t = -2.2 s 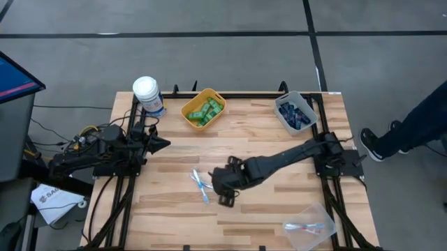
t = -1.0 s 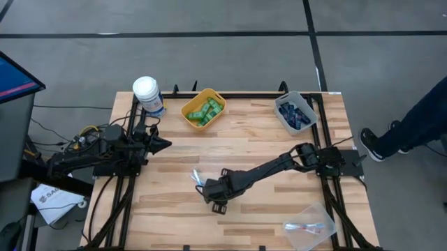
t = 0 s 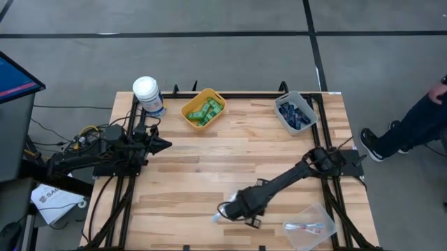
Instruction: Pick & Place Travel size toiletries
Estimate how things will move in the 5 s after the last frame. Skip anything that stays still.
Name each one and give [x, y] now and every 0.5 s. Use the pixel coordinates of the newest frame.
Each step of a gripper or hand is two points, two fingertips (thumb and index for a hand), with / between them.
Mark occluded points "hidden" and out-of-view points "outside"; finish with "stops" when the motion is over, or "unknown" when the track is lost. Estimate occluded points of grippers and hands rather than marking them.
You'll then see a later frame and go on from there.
wrapped blue and white toothbrush: [230, 204] [265, 216] [293, 226] hidden hidden hidden hidden hidden [313, 236] stops
hand on the right: [441, 103]/[432, 101] outside outside [427, 132]/[427, 144] outside outside outside outside outside outside outside
robot's right gripper: [261, 207]/[262, 203] [285, 213]/[287, 209] [323, 238]/[324, 234] [338, 240]/[339, 236] [339, 238]/[339, 233] [336, 236]/[334, 231] [331, 233]/[329, 229] [329, 236]/[325, 223] [278, 220]/[276, 209] [240, 197]/[235, 188] [234, 197]/[228, 190]

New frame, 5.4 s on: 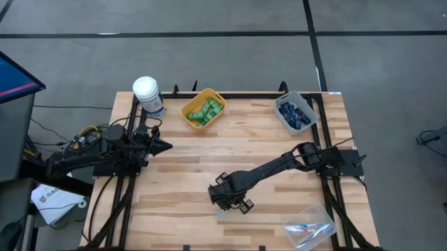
wrapped light blue toothbrush: [228, 202] [226, 190] hidden [303, 223] [307, 226] hidden hidden [302, 225] stops
robot's right gripper: [234, 196]/[232, 194] [244, 189]/[244, 188] [280, 204]/[280, 203] [327, 227]/[327, 226] [324, 225]/[323, 224] [312, 224]/[312, 223] [310, 230]/[307, 222] [273, 179]/[273, 172] [293, 127]/[294, 127] [287, 143]/[287, 143] [282, 153]/[282, 153]

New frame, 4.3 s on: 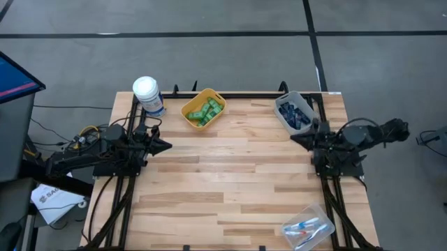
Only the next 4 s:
hand on the left: outside outside outside outside outside outside [0, 243]/[9, 234] [1, 237]/[12, 229] [2, 231]/[19, 228]
robot's right gripper: [290, 137]/[290, 136] [284, 150]/[284, 150] stops

